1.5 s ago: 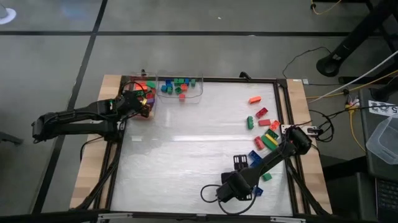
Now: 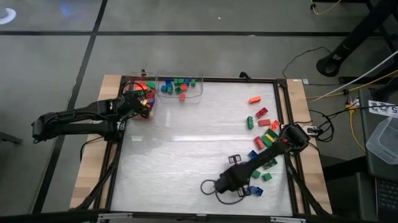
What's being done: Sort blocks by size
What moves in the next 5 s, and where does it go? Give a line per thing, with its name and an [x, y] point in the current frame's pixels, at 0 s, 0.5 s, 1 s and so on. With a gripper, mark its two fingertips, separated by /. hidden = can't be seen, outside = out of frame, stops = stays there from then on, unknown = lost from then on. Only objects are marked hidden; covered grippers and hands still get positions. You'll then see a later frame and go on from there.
long green block: [250, 123] [250, 123] [250, 123] [250, 123] [250, 123] [250, 123] [250, 123] [250, 123] hidden hidden [210, 127]
robot's left gripper: [141, 102]/[145, 103] [141, 102]/[145, 103] [141, 102]/[145, 103] [141, 102]/[145, 103] [141, 102]/[145, 104] [141, 102]/[145, 104] [141, 102]/[145, 104] [140, 102]/[145, 104] [141, 102]/[145, 104] [150, 102]/[154, 105] [163, 118]/[164, 122]
robot's right gripper: [240, 177]/[239, 172] [195, 138]/[193, 133] [184, 92]/[185, 87] [185, 90]/[189, 81] [212, 97]/[215, 87] [244, 121]/[249, 112] [244, 122]/[251, 114] [249, 127]/[256, 121] [249, 130]/[252, 125] [246, 132]/[248, 129] [213, 135]/[215, 132]

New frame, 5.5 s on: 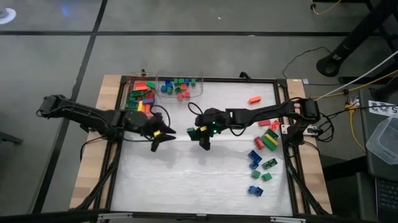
long green block: [192, 133] [191, 135] [191, 135] [189, 134] [188, 133] [185, 130] [175, 116] [160, 107] [146, 97] [140, 94] [140, 94]
robot's left gripper: [176, 133]/[176, 137] [186, 135]/[186, 140] [187, 131]/[188, 136] [190, 130]/[190, 135] [190, 131]/[190, 134] [189, 130]/[190, 133] [174, 109]/[175, 112] [143, 94]/[146, 96] [138, 93]/[142, 95] [137, 93]/[142, 95] [138, 94]/[145, 97]
robot's right gripper: [191, 139]/[192, 135] [190, 141]/[191, 138] [190, 141]/[190, 137] [190, 142]/[190, 138] [187, 140]/[187, 136] [186, 139]/[187, 135] [198, 140]/[198, 132] [231, 149]/[232, 141] [247, 147]/[253, 139] [258, 149]/[265, 142] [258, 148]/[265, 141]

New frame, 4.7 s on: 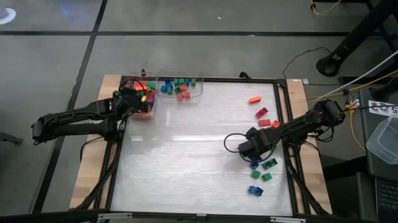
long red block: hidden hidden hidden hidden [211, 140] [206, 139] [204, 141] [204, 143] [204, 145] [204, 143] [203, 141]
robot's left gripper: [137, 93]/[143, 95] [138, 95]/[145, 97] [139, 95]/[146, 97] [155, 97]/[160, 101] [175, 125]/[176, 132] [192, 135]/[191, 142] [197, 138]/[197, 146] stops
robot's right gripper: [259, 148]/[265, 142] [259, 148]/[266, 142] [258, 148]/[262, 144] [240, 144]/[243, 141] [208, 144]/[209, 140] [206, 145]/[207, 141] [205, 145]/[205, 141] [205, 147]/[205, 143] [205, 150]/[205, 146] [204, 146]/[204, 142] [204, 145]/[205, 141]

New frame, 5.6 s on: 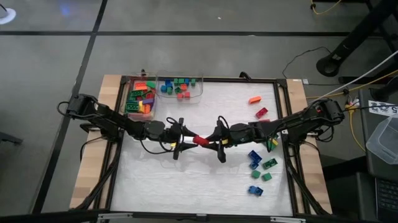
long red block: [200, 141] [200, 141] [198, 136] [195, 130] [193, 126] hidden hidden hidden hidden hidden [147, 103]
long blue block: [255, 157] [255, 157] [255, 157] [255, 157] [255, 157] hidden hidden hidden hidden hidden [204, 129]
robot's left gripper: [199, 137]/[198, 146] [200, 136]/[199, 145] [200, 140]/[200, 143] [200, 139]/[200, 142] [181, 115]/[182, 118] [139, 98]/[144, 101] [139, 100]/[145, 103] [140, 100]/[146, 102] [140, 100]/[146, 102] [143, 103]/[149, 106] [160, 107]/[163, 110]
robot's right gripper: [202, 145]/[202, 141] [201, 145]/[202, 141] [201, 145]/[201, 141] [201, 147]/[201, 139] [209, 157]/[208, 148] [224, 156]/[227, 149] [241, 161]/[246, 154] [248, 158]/[254, 152] [251, 157]/[256, 151] [246, 155]/[250, 151] [209, 138]/[212, 134]

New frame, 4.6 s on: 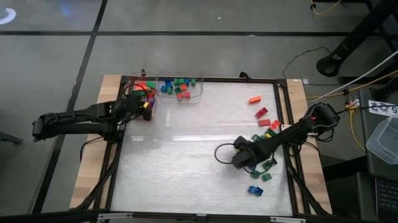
long blue block: hidden [204, 129] [204, 112] [203, 103] [203, 103] [202, 102] [202, 102] [202, 101] [202, 102] [203, 102] [180, 95]
robot's left gripper: [146, 102]/[152, 105] [161, 111]/[164, 114] [177, 111]/[180, 115] [193, 112]/[197, 117] [198, 106]/[203, 111] [198, 104]/[202, 109] [199, 102]/[204, 107] [201, 103]/[203, 107] [201, 104]/[203, 107] [201, 104]/[203, 107] [193, 102]/[195, 105]
robot's right gripper: [239, 153]/[243, 149] [201, 129]/[204, 126] [201, 103]/[205, 101] [201, 101]/[205, 99] [201, 101]/[205, 99] [200, 100]/[204, 98] [201, 99]/[204, 97] [200, 100]/[204, 98] [200, 101]/[204, 99] [198, 103]/[204, 99] [212, 97]/[219, 90]

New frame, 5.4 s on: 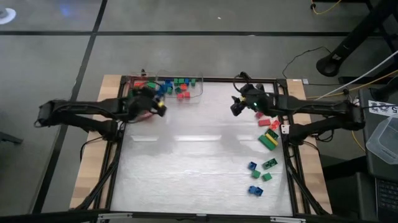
long blue block: [162, 90] [144, 93] hidden hidden hidden hidden [139, 97] stops
long orange block: hidden hidden hidden hidden hidden hidden [210, 110] [195, 117] [193, 121] stops
robot's left gripper: [160, 92]/[163, 94] [140, 95]/[145, 97] [139, 97]/[145, 99] [139, 97]/[145, 99] [139, 97]/[145, 99] [148, 94]/[154, 97] [167, 102]/[171, 107] [185, 118]/[188, 124] [193, 124]/[196, 131] [196, 122]/[198, 129] [197, 125]/[198, 128]
robot's right gripper: [232, 96]/[239, 91] [241, 100]/[245, 94] [249, 100]/[252, 93] [252, 101]/[254, 95] [253, 104]/[255, 98] [243, 106]/[244, 104] [207, 112]/[208, 109] [194, 120]/[194, 117] [191, 125]/[191, 121] stops

